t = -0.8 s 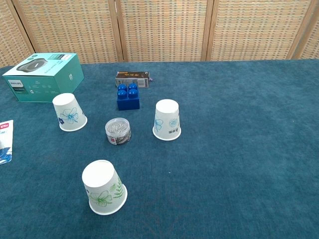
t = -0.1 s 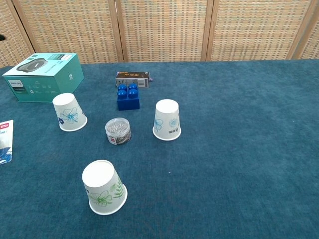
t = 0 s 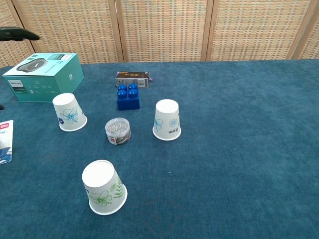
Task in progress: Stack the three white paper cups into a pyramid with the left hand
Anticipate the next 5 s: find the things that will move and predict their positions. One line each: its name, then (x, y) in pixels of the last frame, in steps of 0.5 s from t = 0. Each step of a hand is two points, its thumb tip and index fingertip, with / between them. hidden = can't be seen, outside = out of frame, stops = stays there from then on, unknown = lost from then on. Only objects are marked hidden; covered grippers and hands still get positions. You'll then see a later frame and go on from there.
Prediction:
white paper cup with floral print: (167, 120) (167, 120) (167, 120) (165, 113) (140, 90) (70, 108) (53, 163) (58, 178) (59, 184) stops
left robot hand: (4, 108)/(39, 38) (91, 117)/(118, 70) (163, 125)/(181, 97) (166, 120)/(177, 100) (138, 96)/(152, 75) (63, 117)/(87, 93) (43, 175)/(72, 148) (47, 190)/(76, 163) (44, 200)/(93, 156) (39, 158)/(90, 101) (40, 121)/(74, 74)

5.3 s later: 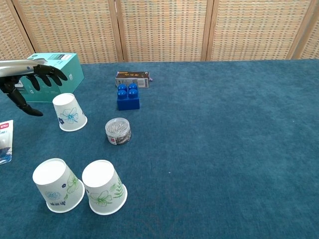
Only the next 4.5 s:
white paper cup with floral print: (70, 113) (70, 113) (71, 112) (74, 94) (71, 107) (69, 138) (66, 149) (65, 153) stops
left robot hand: (42, 115)/(67, 80) (61, 118)/(77, 94) (72, 114)/(79, 96) (72, 95)/(80, 75) (63, 110)/(86, 84) (58, 146)/(89, 118) (55, 158)/(86, 129) (53, 165)/(94, 129) (38, 122)/(91, 89) (7, 3)/(50, 0)

